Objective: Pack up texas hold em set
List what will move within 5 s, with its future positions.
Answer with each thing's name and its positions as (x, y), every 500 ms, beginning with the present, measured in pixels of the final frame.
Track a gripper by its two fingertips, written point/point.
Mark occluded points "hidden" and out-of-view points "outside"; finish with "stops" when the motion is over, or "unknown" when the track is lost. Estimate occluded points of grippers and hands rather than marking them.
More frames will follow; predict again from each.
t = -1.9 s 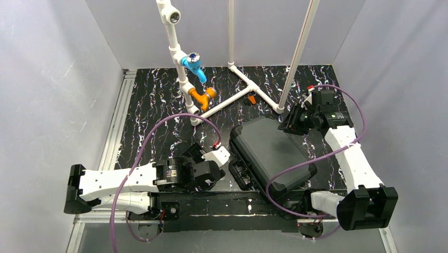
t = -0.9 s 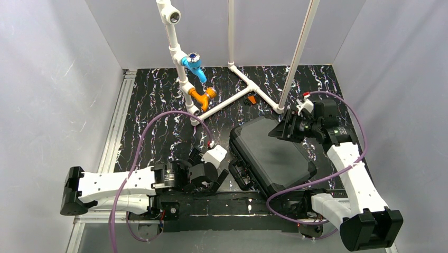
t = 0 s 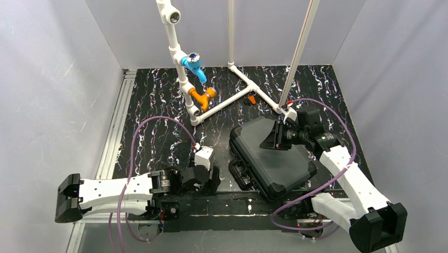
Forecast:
left gripper: (193, 156)/(218, 168) (200, 159)/(221, 166) (208, 161)/(224, 166) (219, 162)/(228, 169) (227, 165)/(233, 173) (232, 167)/(237, 175) (236, 168)/(241, 175) (238, 167)/(243, 175) (240, 167)/(245, 175) (243, 168)/(247, 175) (244, 167)/(248, 175)
right gripper: (260, 145)/(265, 148) (258, 157)/(262, 160) (255, 160)/(260, 163) stops

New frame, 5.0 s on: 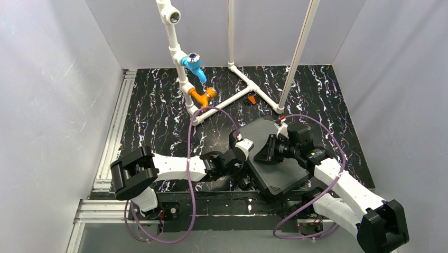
left gripper: (244, 167)/(249, 175) (244, 166)/(249, 173) (244, 164)/(249, 172) (245, 163)/(249, 171) (239, 161)/(244, 170) (236, 164)/(241, 172) (240, 166)/(245, 174) stops

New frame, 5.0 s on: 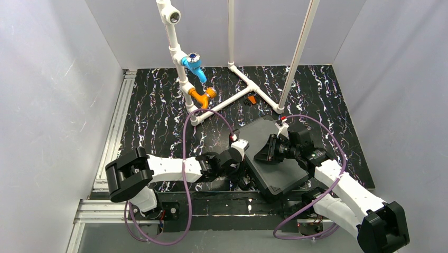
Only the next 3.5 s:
left gripper: (242, 166)/(246, 173) (244, 166)/(249, 174) (245, 167)/(249, 175) (241, 162)/(246, 170) (219, 149)/(234, 158) (185, 139)/(215, 152) (153, 134)/(191, 150) (153, 136)/(192, 150)
right gripper: (253, 158)/(258, 161) (253, 158)/(258, 161) (253, 158)/(258, 161) (256, 158)/(261, 161) (259, 152)/(265, 155) (260, 144)/(270, 149) (267, 133)/(278, 144) (272, 129)/(282, 142)

